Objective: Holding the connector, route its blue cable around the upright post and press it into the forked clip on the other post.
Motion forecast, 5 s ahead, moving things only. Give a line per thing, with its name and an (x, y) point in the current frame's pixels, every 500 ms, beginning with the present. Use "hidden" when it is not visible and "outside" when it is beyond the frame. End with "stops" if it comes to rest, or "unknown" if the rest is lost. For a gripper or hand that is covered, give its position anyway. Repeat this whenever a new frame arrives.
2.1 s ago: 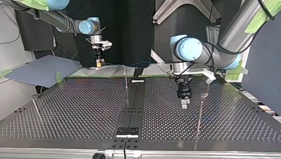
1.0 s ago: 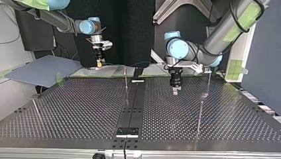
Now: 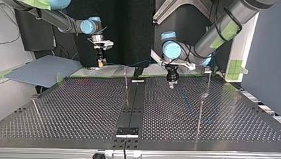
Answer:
robot's left gripper: (174, 85) (174, 81) (173, 80) (170, 74) (163, 71) (162, 68) (158, 66) (151, 64) (147, 65) (142, 64) (139, 66)

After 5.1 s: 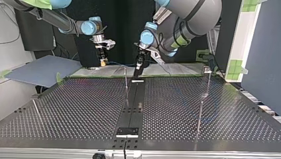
blue cable with connector: (174, 81) (175, 81) (176, 82) (176, 82) (176, 82) (176, 81) (174, 81) (170, 81) (169, 82) (169, 82) (167, 86)
robot's right gripper: (104, 63) (106, 63) (106, 63) (107, 63) (107, 63) (107, 63) (104, 63) (97, 64) stops

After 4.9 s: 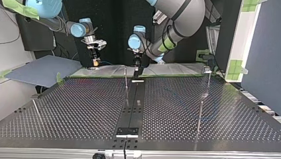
blue cable with connector: (167, 86) (166, 90) (164, 90) stops
robot's left gripper: (137, 69) (136, 71) (136, 73) (137, 74) (137, 74) (135, 77) (136, 78) (137, 79) (139, 76) (133, 74) (133, 72)
robot's right gripper: (97, 63) (97, 63) (94, 65) (95, 64) (95, 65) (95, 66) (92, 69) stops

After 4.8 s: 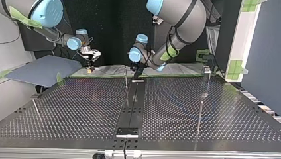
robot's left gripper: (133, 72) (135, 73) (133, 69) (131, 68) (129, 66) (129, 65) (129, 64) (132, 65) (135, 64) (137, 64) (138, 64)

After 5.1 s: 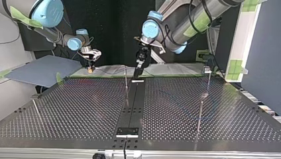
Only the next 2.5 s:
robot's left gripper: (139, 64) (142, 62) (147, 57) (153, 50) (158, 45) (163, 43)
robot's right gripper: (91, 70) (92, 70) (92, 70) (88, 71) (84, 75) (82, 79)

